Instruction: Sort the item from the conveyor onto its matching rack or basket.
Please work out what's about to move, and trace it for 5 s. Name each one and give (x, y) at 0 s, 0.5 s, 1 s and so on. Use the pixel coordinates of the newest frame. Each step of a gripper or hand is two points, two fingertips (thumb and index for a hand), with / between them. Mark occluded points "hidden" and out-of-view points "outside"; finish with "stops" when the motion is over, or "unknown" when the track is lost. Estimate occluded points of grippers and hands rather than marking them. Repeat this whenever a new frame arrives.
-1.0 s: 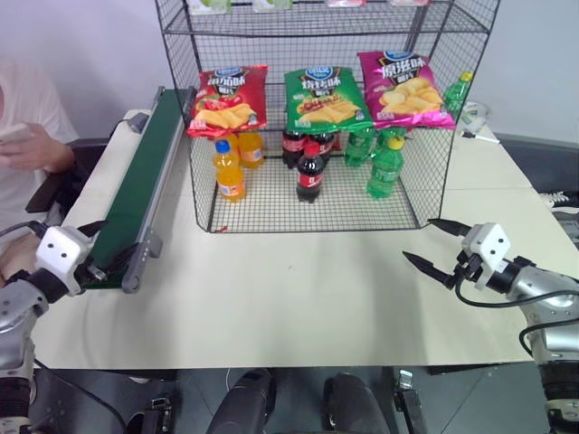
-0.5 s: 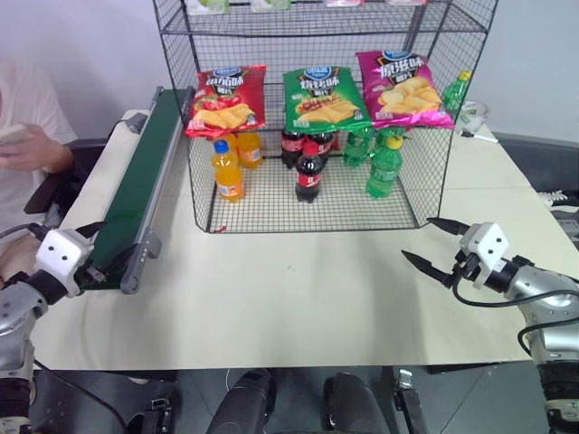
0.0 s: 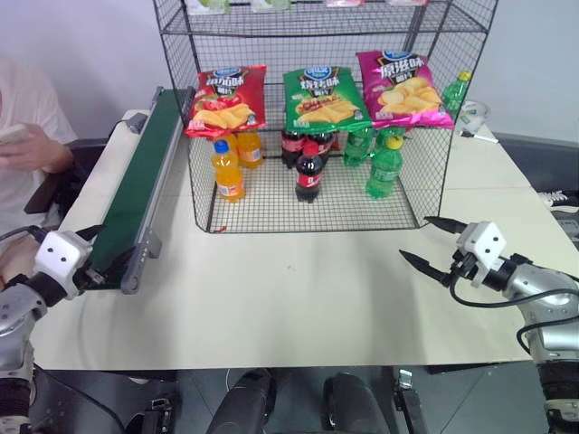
red chip bag: (228, 100) (228, 100) (167, 95) (90, 89) (152, 61) (163, 99) (155, 113) (150, 126) (147, 141) (143, 157) (135, 177)
white smartphone: (11, 134) (19, 129) (24, 118) (25, 107) (24, 84) (16, 76) (14, 90) (8, 108) (7, 116) (11, 127) (39, 153)
left gripper: (106, 224)/(137, 247) (107, 222)/(138, 244) (112, 224)/(142, 245) (118, 225)/(147, 246) (123, 225)/(152, 245) (117, 227)/(149, 246) (97, 232)/(131, 253) (68, 241)/(107, 266) (56, 254)/(95, 280) (49, 258)/(88, 287) (57, 258)/(94, 286)
right gripper: (423, 217)/(399, 250) (423, 217)/(399, 250) (421, 215)/(397, 248) (418, 213)/(395, 246) (404, 212)/(385, 250) (358, 236)/(348, 277) (350, 233)/(339, 273) (343, 232)/(331, 273) (333, 239)/(325, 281) (326, 244)/(320, 287) (325, 243)/(319, 287)
hand on the left: outside outside outside (36, 23)/(42, 34) (136, 52)/(141, 63) (135, 98)/(143, 109) (106, 107)/(117, 115) outside outside outside outside
hand on the right: (24, 126)/(0, 150) (34, 123)/(3, 144) (40, 113)/(6, 131) (37, 105)/(5, 121) (40, 88)/(11, 89) (35, 80)/(2, 80) (32, 92)/(1, 100) (23, 105)/(0, 122) (21, 110)/(0, 130) (24, 118)/(6, 141) (51, 141)/(37, 162)

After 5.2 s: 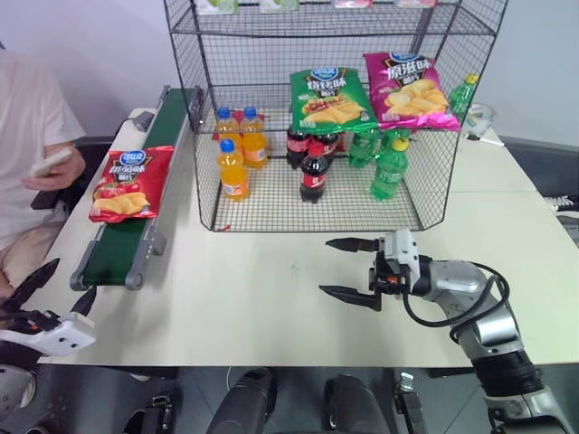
red chip bag: (131, 184) (121, 207) (110, 233) (100, 255) (96, 257) (100, 223) (164, 143) (211, 94) (215, 93) (220, 98) (221, 100)
white smartphone: (51, 163) (47, 156) (42, 151) hidden hidden hidden hidden hidden hidden hidden hidden
left gripper: (60, 258)/(96, 286) (65, 259)/(99, 286) (66, 258)/(101, 288) (71, 258)/(96, 286) (81, 255)/(89, 271) (94, 222)/(98, 233) (157, 137)/(161, 147) (209, 85)/(214, 95) (223, 85)/(230, 95) (220, 87)/(238, 104) (198, 102)/(231, 131)
right gripper: (325, 243)/(318, 287) (325, 242)/(318, 285) (326, 240)/(318, 284) (326, 239)/(318, 282) (329, 231)/(319, 273) (347, 199)/(326, 238) (359, 174)/(326, 207) (357, 168)/(320, 197) (352, 170)/(315, 200) (349, 169)/(313, 200) (347, 171)/(312, 203)
hand on the right: (61, 150)/(49, 171) (63, 147)/(40, 166) (38, 146)/(18, 162) (5, 149)/(0, 163) outside outside outside outside (15, 229)/(7, 243) (24, 230)/(14, 242) (31, 227)/(19, 240)

